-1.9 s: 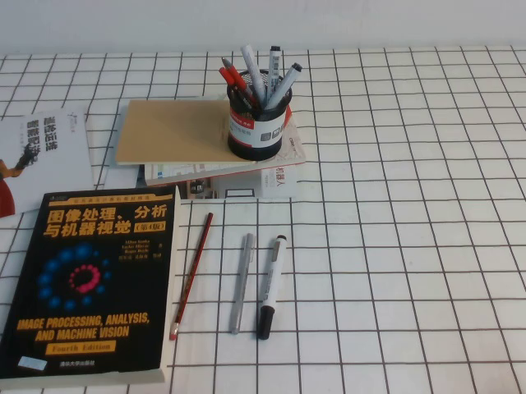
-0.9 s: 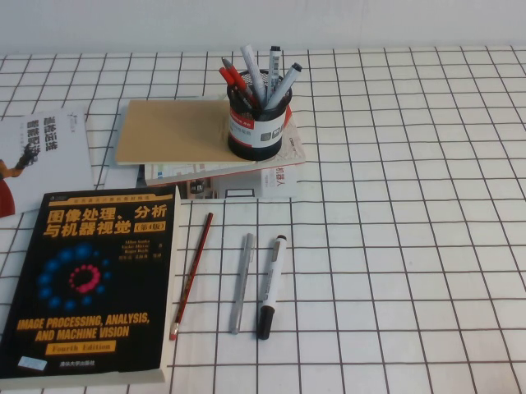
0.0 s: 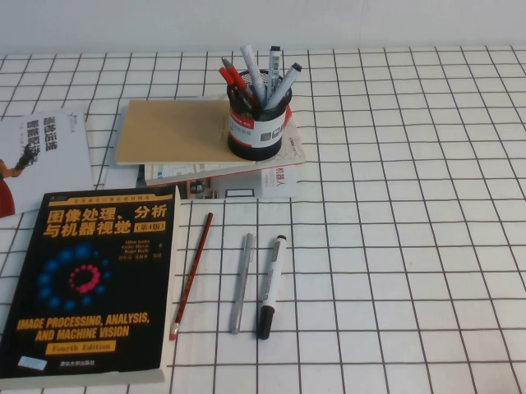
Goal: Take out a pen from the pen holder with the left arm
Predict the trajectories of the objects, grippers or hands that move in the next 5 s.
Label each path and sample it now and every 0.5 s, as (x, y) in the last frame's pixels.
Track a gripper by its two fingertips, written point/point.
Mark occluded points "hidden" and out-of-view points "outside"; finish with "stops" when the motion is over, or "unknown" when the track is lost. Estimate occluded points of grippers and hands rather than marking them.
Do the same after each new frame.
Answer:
black robot gripper: outside outside outside (38, 88)/(55, 90) (109, 90)/(166, 102) (170, 64)/(217, 71) (204, 68)/(244, 71) (221, 70)/(239, 70) (217, 73)/(240, 74) (209, 77)/(244, 79) (201, 80)/(247, 84)

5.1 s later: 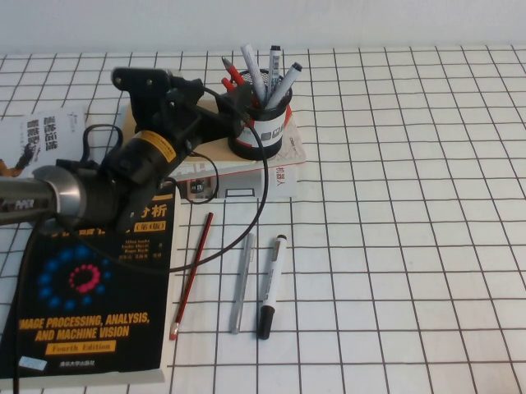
red and black marker pen: (246, 112) (246, 111) (246, 110) (220, 77) (177, 23) (175, 91) (201, 240) (213, 273) (221, 281) stops
black robot gripper: (199, 81)/(248, 85) (208, 80)/(242, 82) (218, 79)/(236, 80) outside outside outside (196, 190)/(207, 190) (209, 231)/(220, 230) (219, 247)/(231, 247) (173, 164)/(196, 168) (96, 184)/(115, 188)

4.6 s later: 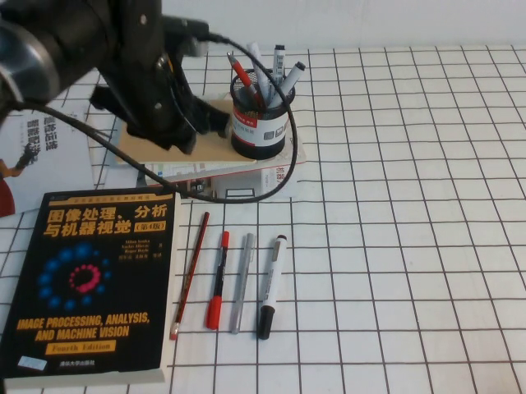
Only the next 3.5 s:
black robot gripper: (164, 148)/(189, 153) (79, 193)/(97, 197) (10, 230)/(23, 233) outside outside outside outside outside

